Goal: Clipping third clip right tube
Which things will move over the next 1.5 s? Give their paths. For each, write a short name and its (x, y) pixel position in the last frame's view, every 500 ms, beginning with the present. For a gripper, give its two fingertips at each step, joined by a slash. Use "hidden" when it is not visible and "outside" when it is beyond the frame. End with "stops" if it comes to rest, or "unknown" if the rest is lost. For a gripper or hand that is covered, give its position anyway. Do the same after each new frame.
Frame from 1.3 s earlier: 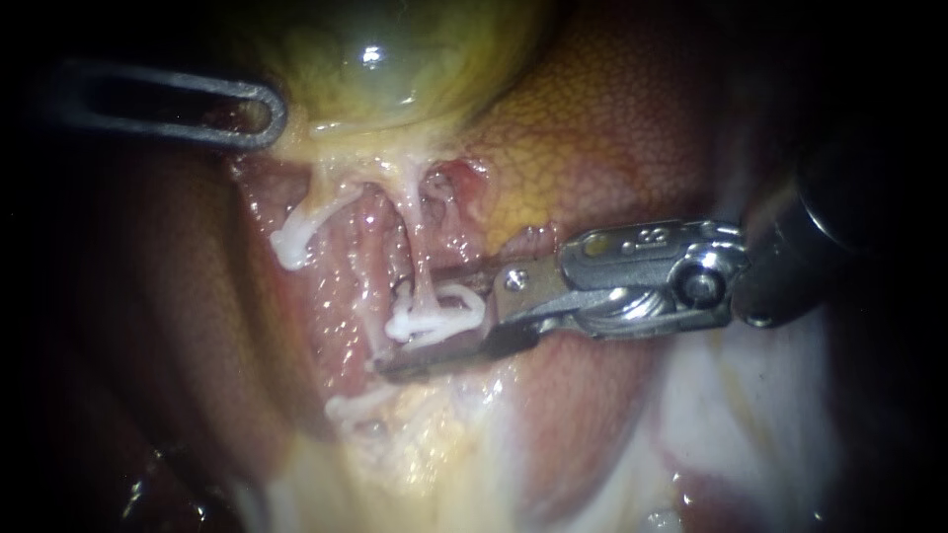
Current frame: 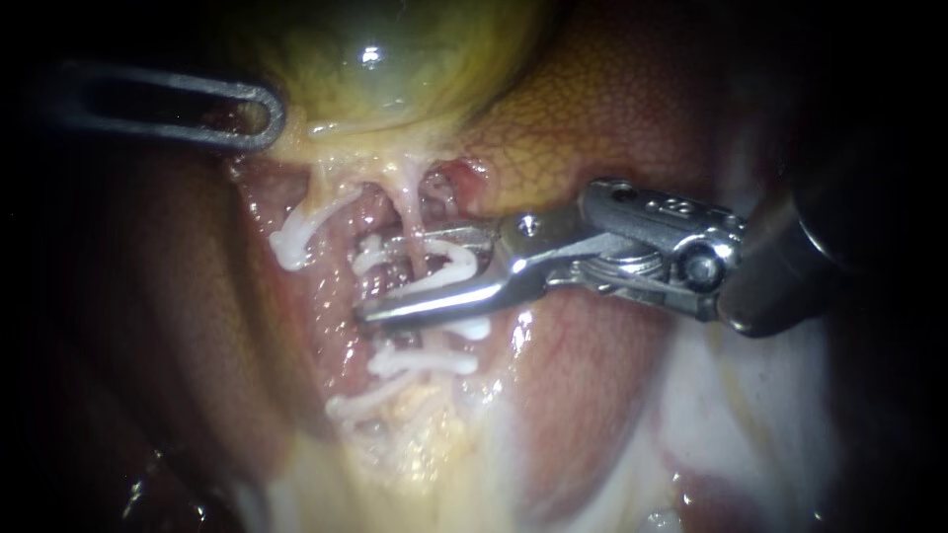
white surgical clip: (419, 272) (414, 244) (410, 220) (409, 219)
right gripper (clip applier): (358, 317)/(361, 244) (351, 281)/(354, 223) (344, 251)/(347, 208) (339, 244)/(342, 218)

